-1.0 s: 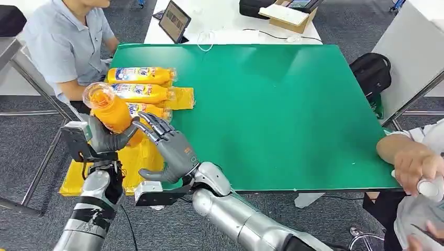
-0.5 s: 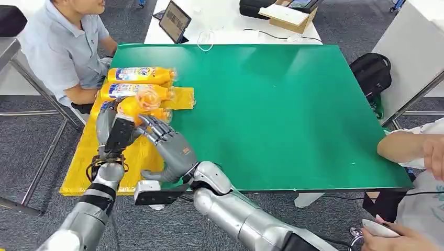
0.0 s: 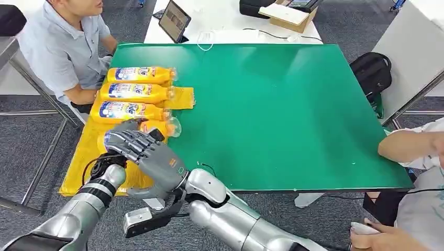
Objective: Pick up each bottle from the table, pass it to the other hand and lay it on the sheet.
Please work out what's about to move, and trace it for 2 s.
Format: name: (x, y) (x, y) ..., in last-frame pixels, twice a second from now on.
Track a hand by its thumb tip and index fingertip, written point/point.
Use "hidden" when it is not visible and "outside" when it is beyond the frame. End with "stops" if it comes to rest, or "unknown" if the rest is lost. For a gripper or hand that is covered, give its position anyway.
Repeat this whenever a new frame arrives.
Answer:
orange detergent bottle: (137, 135) (139, 135) (142, 145) stops
left robot hand: (144, 141)/(144, 120) (146, 144)/(146, 121) (148, 153)/(153, 133) (149, 152)/(159, 128) (151, 150)/(166, 123)
right robot hand: (128, 191)/(107, 145) (123, 202)/(100, 153) (119, 207)/(94, 158) (122, 202)/(100, 153) (124, 198)/(107, 147)
right person's left hand: (366, 221)/(351, 231) (368, 224)/(348, 232) (368, 211)/(346, 222) (401, 226)/(375, 231) (435, 240)/(404, 240)

